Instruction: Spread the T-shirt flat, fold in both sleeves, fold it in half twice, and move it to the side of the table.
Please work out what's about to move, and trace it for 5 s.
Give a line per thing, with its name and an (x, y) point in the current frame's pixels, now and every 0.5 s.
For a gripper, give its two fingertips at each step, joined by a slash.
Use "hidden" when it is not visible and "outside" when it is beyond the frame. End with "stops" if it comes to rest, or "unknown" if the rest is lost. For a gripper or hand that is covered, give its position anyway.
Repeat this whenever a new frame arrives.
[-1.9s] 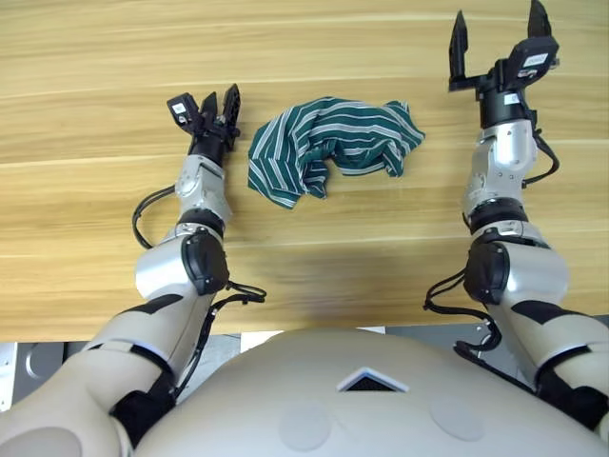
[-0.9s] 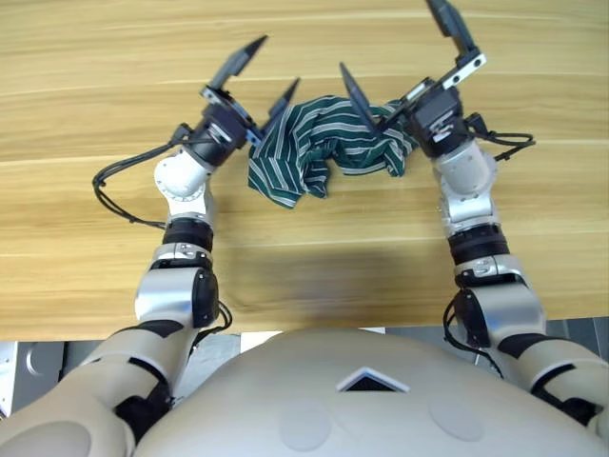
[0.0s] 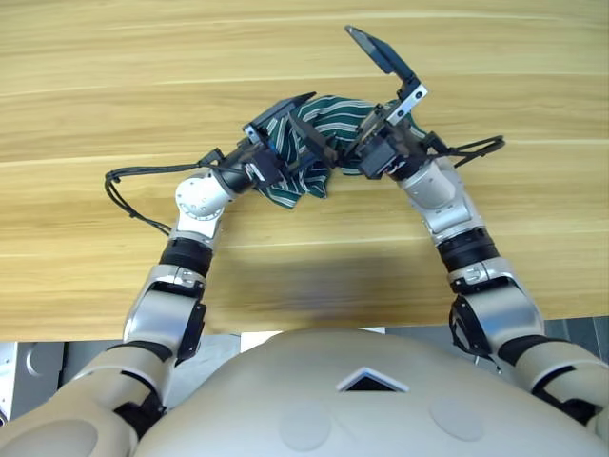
green striped T-shirt: (330, 145) (330, 145) (329, 144) (332, 143) (340, 159) (338, 159) (339, 161) (339, 161) (339, 159) (352, 200) (361, 212)
left gripper: (316, 92)/(329, 142) (268, 75)/(294, 118) (275, 151)/(281, 184) (240, 134)/(251, 166) (187, 113)/(204, 148) (168, 65)/(194, 112) (270, 201)/(267, 226) (267, 204)/(265, 216) (263, 199)/(262, 202) (221, 222)/(221, 227) (176, 193)/(176, 200)
right gripper: (288, 113)/(345, 26) (420, 84)/(490, 18) (407, 124)/(444, 75) (428, 134)/(455, 83) (459, 128)/(505, 64) (444, 129)/(507, 54) (412, 219)/(419, 171) (421, 205)/(423, 182) (424, 196)/(423, 188) (485, 251)/(486, 244) (543, 228)/(544, 220)

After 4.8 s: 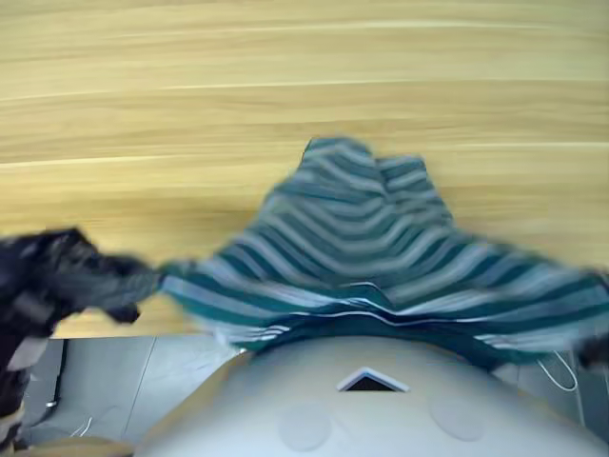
green striped T-shirt: (371, 265) (346, 133) (337, 148) (333, 200) (329, 251) (324, 151) (319, 11) (348, 100) (333, 152) (336, 167) (336, 167)
left gripper: (162, 274)/(162, 282) (198, 71)/(198, 76) (199, 80)/(199, 85) (192, 141)/(191, 148) (184, 203)/(182, 210) (174, 120)/(174, 125) (164, 0)/(167, 3) (255, 165)/(255, 169) (248, 235)/(248, 239) (244, 248)/(244, 263) (219, 179)/(235, 218)
right gripper: (582, 335)/(584, 326) (484, 69)/(484, 62) (473, 78)/(473, 72) (483, 156)/(484, 150) (494, 234)/(495, 228) (506, 139)/(508, 135) (519, 0)/(521, 0) (441, 169)/(441, 163) (423, 243)/(422, 238) (418, 271)/(422, 256) (439, 232)/(459, 194)

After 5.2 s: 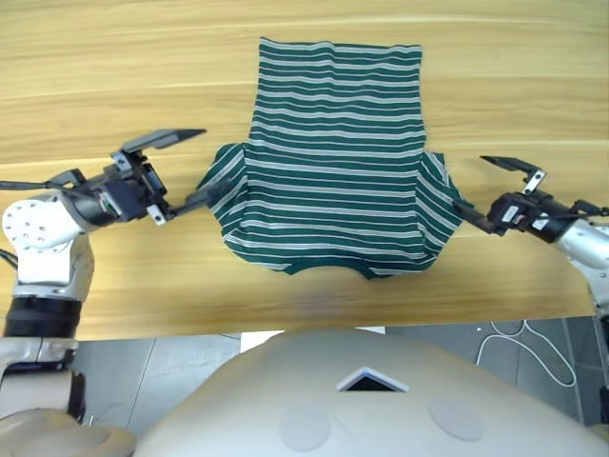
green striped T-shirt: (336, 167) (341, 164) (351, 166) stops
left gripper: (207, 130)/(233, 181) (211, 134)/(232, 173) (208, 136)/(226, 173) (223, 177)/(225, 219) (228, 185)/(226, 209) (227, 192)/(226, 200) (226, 192)/(226, 201) (225, 188)/(225, 204) (223, 193)/(223, 197) (227, 180)/(227, 185) (257, 177)/(257, 181)
right gripper: (452, 204)/(480, 156) (462, 192)/(497, 141) (475, 194)/(517, 144) (481, 151)/(550, 91) (474, 147)/(546, 85) (467, 152)/(537, 89) (464, 156)/(533, 93) (462, 160)/(530, 98) (457, 166)/(521, 104) (456, 166)/(519, 105) (452, 168)/(515, 106)

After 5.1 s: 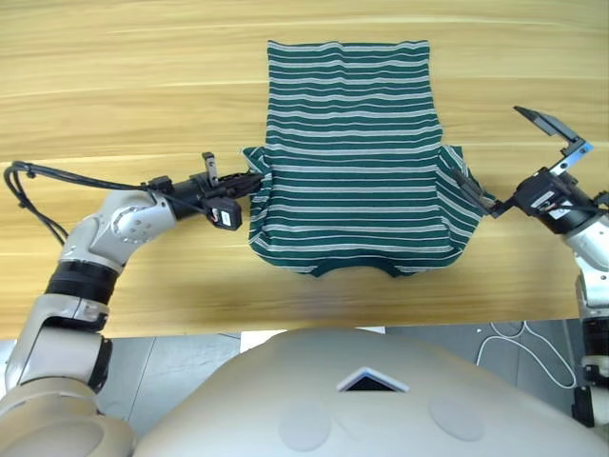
left gripper: (264, 176)/(264, 181) (299, 176)/(299, 181) (312, 183)/(312, 188) (320, 168)/(321, 182) (325, 147)/(326, 176) (324, 142)/(325, 181) (321, 145)/(324, 183) (322, 144)/(326, 183) (324, 142)/(327, 181) stops
right gripper: (451, 169)/(514, 107) (450, 168)/(513, 105) (450, 170)/(512, 105) (458, 171)/(513, 112) (478, 184)/(522, 132) (490, 203)/(519, 160) (481, 202)/(494, 178) (481, 193)/(483, 189) (463, 179)/(465, 174) (410, 183)/(412, 178) (391, 195)/(393, 188)

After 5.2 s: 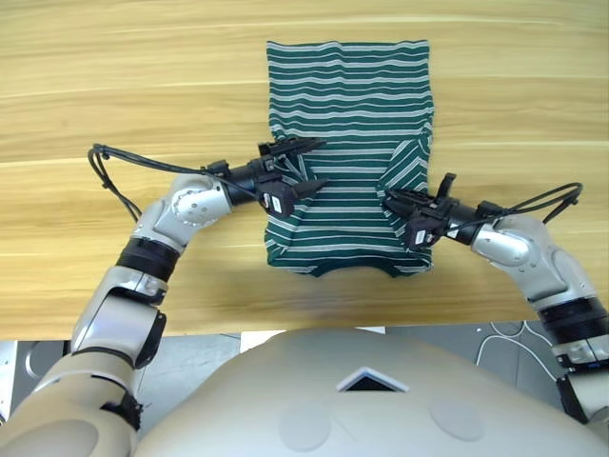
green striped T-shirt: (349, 157) (349, 157) (349, 158) (349, 158) (349, 159) (343, 170) (339, 183) (343, 196) (347, 156) (347, 137) (345, 132)
left gripper: (327, 142)/(329, 180) (325, 142)/(326, 188) (312, 174)/(310, 212) (298, 207)/(293, 236) (285, 239)/(277, 261) (282, 259)/(278, 271) (274, 269)/(273, 274) (253, 231)/(251, 238) (269, 145)/(268, 151) (273, 62)/(274, 68) (257, 46)/(267, 54)
right gripper: (383, 200)/(385, 191) (402, 185)/(422, 143) (406, 209)/(420, 178) (411, 233)/(418, 214) (416, 257)/(416, 249) (416, 263)/(417, 256) (420, 272)/(421, 266) (433, 260)/(434, 253) (441, 136)/(444, 131) (441, 82)/(448, 75) (441, 71)/(459, 59)

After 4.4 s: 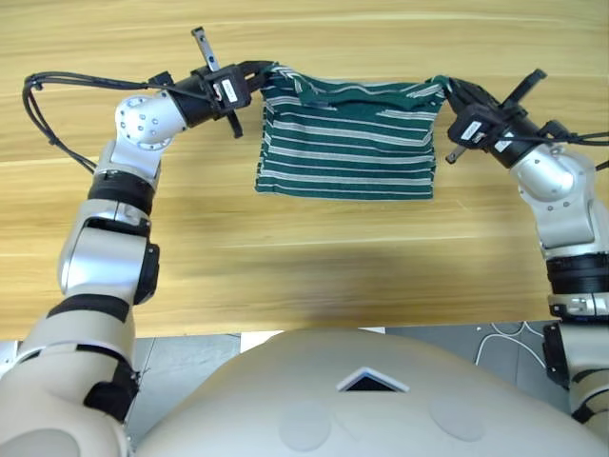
green striped T-shirt: (347, 138) (345, 133) (343, 129) (343, 127) (339, 176) (336, 203) (334, 196) (336, 187) (346, 174) stops
left gripper: (276, 65)/(275, 70) (260, 49)/(269, 57) (244, 33)/(262, 43) (207, 0)/(237, 0) (200, 11)/(226, 21) (201, 14)/(228, 26) (213, 20)/(239, 34) (223, 25)/(249, 40) (241, 34)/(267, 53) (287, 112)/(303, 137) (322, 202)/(324, 228)
right gripper: (441, 84)/(445, 78) (441, 73)/(456, 62) (441, 63)/(468, 46) (388, 103)/(424, 51) (366, 237)/(378, 181) (343, 244)/(357, 193) (329, 167)/(357, 125) (326, 101)/(370, 75) (360, 64)/(414, 60) (371, 84)/(420, 62) (376, 178)/(411, 122)

